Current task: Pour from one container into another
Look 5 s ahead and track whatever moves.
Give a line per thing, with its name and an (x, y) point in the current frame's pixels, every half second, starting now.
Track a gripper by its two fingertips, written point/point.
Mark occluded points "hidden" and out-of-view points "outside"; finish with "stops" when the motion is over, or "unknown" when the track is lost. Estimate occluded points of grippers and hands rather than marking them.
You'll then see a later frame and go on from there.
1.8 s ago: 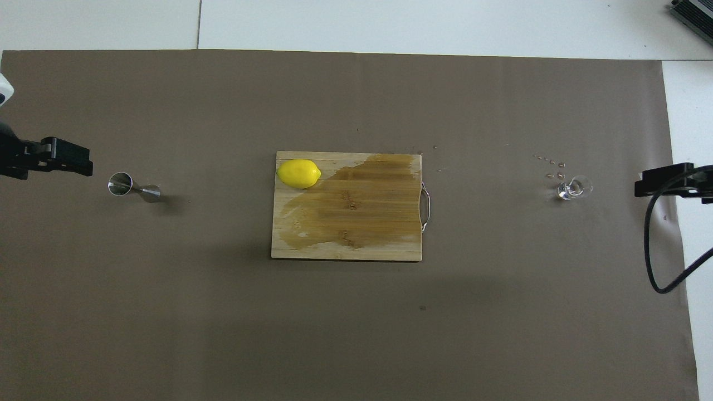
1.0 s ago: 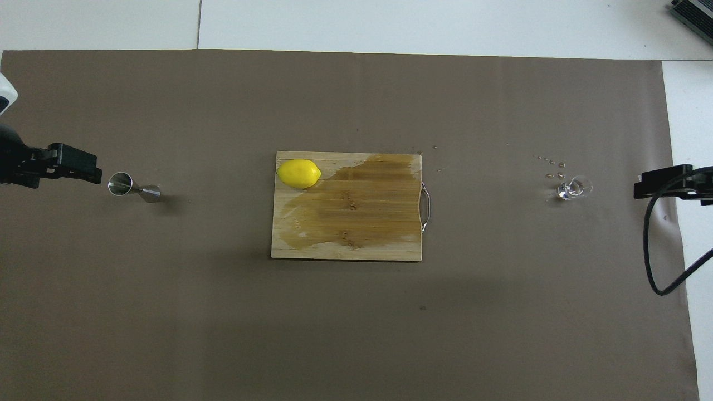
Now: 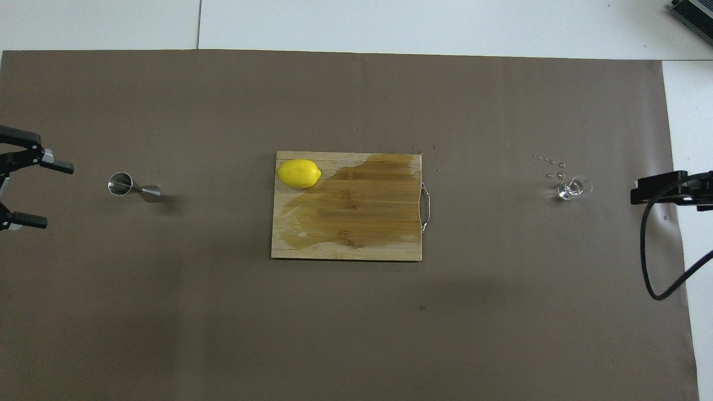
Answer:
robot's left gripper: (68, 170)/(43, 220) (70, 146)/(55, 203) (61, 137)/(54, 192) (82, 131)/(77, 181) (101, 136)/(96, 183) (106, 145)/(101, 188) (112, 150)/(105, 192) (117, 154)/(110, 196) (123, 161)/(115, 201) (128, 165)/(120, 206) (125, 168)/(116, 210)

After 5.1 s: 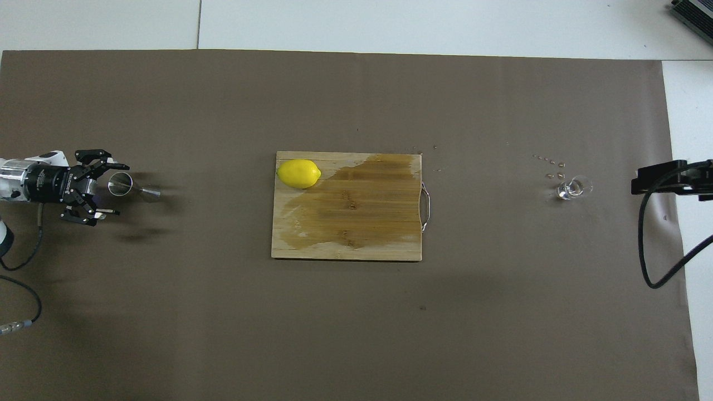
metal jigger: (134, 187) (134, 187) (134, 187) (134, 187) (134, 188) (144, 177) (188, 156) (279, 161) (348, 174) (357, 183) (358, 189)
robot's left gripper: (125, 168)/(116, 210) (127, 169)/(118, 208) (128, 168)/(120, 206) (130, 173)/(125, 200) (132, 175)/(128, 197) (138, 162)/(134, 185) (188, 139)/(183, 164) (281, 144)/(277, 170) (366, 163)/(364, 188) (366, 173)/(365, 198) (364, 178)/(363, 201)

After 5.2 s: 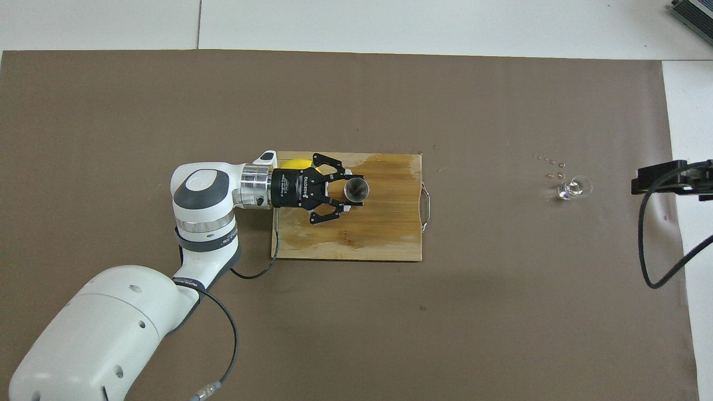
robot's left gripper: (362, 178)/(361, 200) (361, 178)/(360, 200) (360, 175)/(359, 203) (354, 166)/(353, 209) (315, 146)/(312, 189) (241, 132)/(229, 177) (167, 148)/(134, 177) (117, 148)/(64, 156) (94, 150)/(36, 153) (100, 175)/(40, 173) (84, 190)/(24, 191)
robot's right gripper: (700, 192)/(637, 186) (700, 192)/(637, 186) (700, 192)/(637, 186) (700, 192)/(637, 186) (700, 192)/(637, 186) (691, 186)/(629, 191) (667, 167)/(629, 197) (625, 163)/(610, 200) (602, 158)/(599, 195) (582, 172)/(588, 209) (576, 172)/(583, 209)

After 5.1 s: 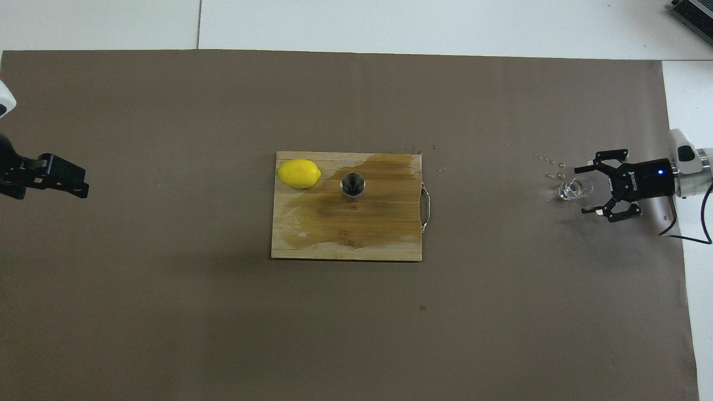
small clear glass: (575, 189) (575, 189) (575, 189) (575, 189) (575, 189) (576, 188) (571, 176) (539, 158) (474, 150) (424, 159) (393, 165)
robot's left gripper: (81, 190)/(21, 192) (67, 190)/(7, 193) (65, 192)/(4, 195) (71, 194)/(10, 197) (86, 195)/(26, 195) (80, 191)/(20, 191) (77, 168)/(16, 171) (80, 179)/(19, 181) (79, 229)/(18, 232) stops
robot's right gripper: (574, 172)/(581, 208) (574, 172)/(581, 208) (577, 168)/(581, 204) (567, 168)/(571, 204) (569, 169)/(573, 204) (565, 178)/(566, 197) (567, 173)/(569, 192) (536, 145)/(538, 166) (457, 142)/(459, 163) (420, 153)/(423, 175) (395, 159)/(396, 181)

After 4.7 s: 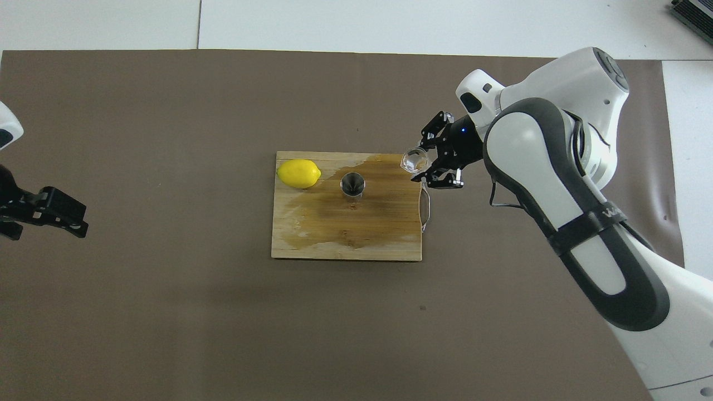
small clear glass: (416, 162) (378, 168) (371, 168) (367, 174) (364, 178) (360, 183) (356, 185) (358, 186) (359, 186) (360, 185) (364, 172)
robot's right gripper: (412, 156)/(414, 177) (382, 162)/(381, 184) (376, 161)/(374, 183) (372, 167)/(369, 189) (373, 172)/(370, 194) (371, 173)/(366, 195) (369, 173)/(364, 195) (374, 170)/(368, 192) (371, 173)/(366, 195) (374, 172)/(368, 194) (375, 165)/(368, 186)

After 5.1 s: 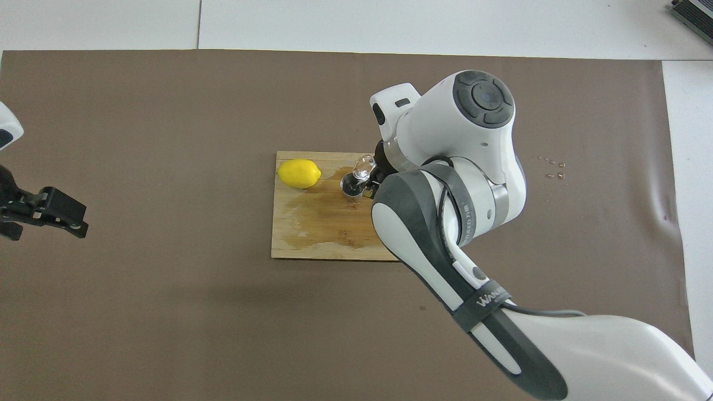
small clear glass: (364, 170) (442, 127) (527, 139) (570, 147) (576, 162) (566, 183) (566, 184) stops
robot's right gripper: (374, 163)/(367, 185) (433, 126)/(428, 148) (543, 132)/(539, 151) (568, 154)/(565, 171) (571, 162)/(568, 179) (559, 173)/(556, 190) (558, 174)/(555, 191) (556, 175)/(554, 193) (555, 174)/(553, 207) (579, 162)/(576, 201) (578, 146)/(562, 176)

